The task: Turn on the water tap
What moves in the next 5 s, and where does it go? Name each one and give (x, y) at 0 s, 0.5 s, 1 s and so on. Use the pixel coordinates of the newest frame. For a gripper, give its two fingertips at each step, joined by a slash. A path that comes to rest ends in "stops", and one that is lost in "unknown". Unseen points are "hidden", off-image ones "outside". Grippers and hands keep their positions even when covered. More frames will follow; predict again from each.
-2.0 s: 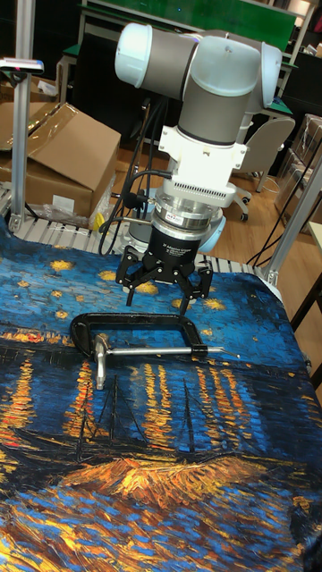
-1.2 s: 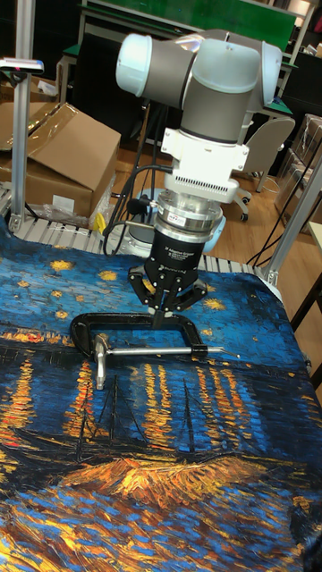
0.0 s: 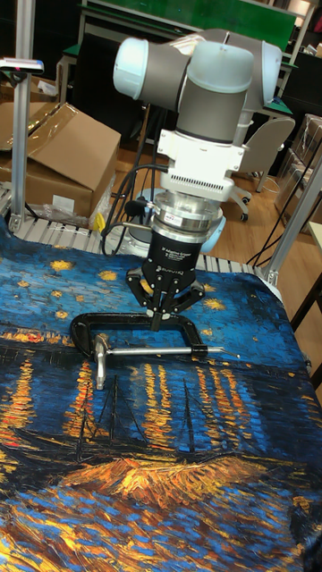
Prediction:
black two-finger gripper: (152, 330)/(157, 331) (148, 330)/(152, 331) (143, 331)/(148, 332) (134, 336)/(139, 337) (105, 361)/(110, 362) (101, 363)/(106, 364) (99, 365)/(103, 365) (100, 365)/(105, 365) (103, 364)/(108, 365) stops

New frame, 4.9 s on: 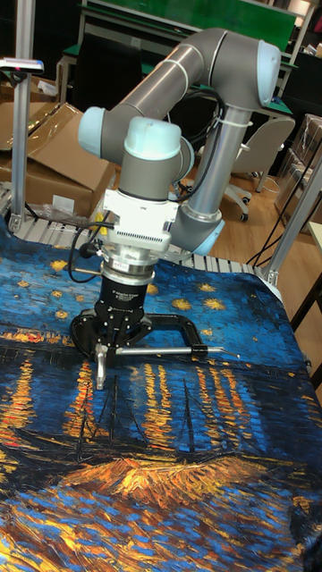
black two-finger gripper: (106, 364)/(111, 365) (103, 360)/(107, 360) (103, 360)/(107, 360) (103, 360)/(108, 360) (105, 361)/(109, 361) (111, 362)/(116, 362) (118, 360)/(123, 360) (125, 356)/(130, 356) (120, 356)/(125, 356) (114, 355)/(119, 356) (111, 354)/(116, 355)

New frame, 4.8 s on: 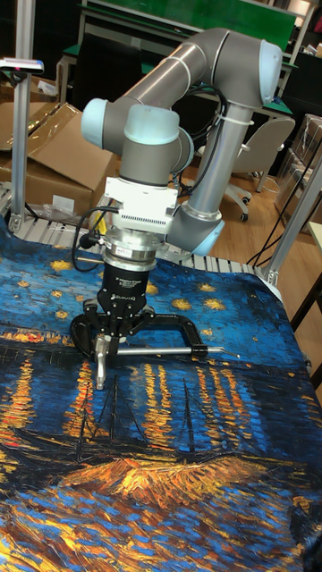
silver tap lever handle: (106, 344) (108, 344) (110, 343) (111, 342) stops
black two-finger gripper: (110, 355)/(115, 355) (113, 353)/(118, 353) (117, 351)/(122, 352) (120, 350)/(124, 350) (122, 348)/(126, 349) (123, 348)/(127, 348) (123, 348)/(127, 348) (120, 337)/(125, 337) (118, 325)/(123, 326) (118, 320)/(123, 321) (126, 334)/(130, 335)

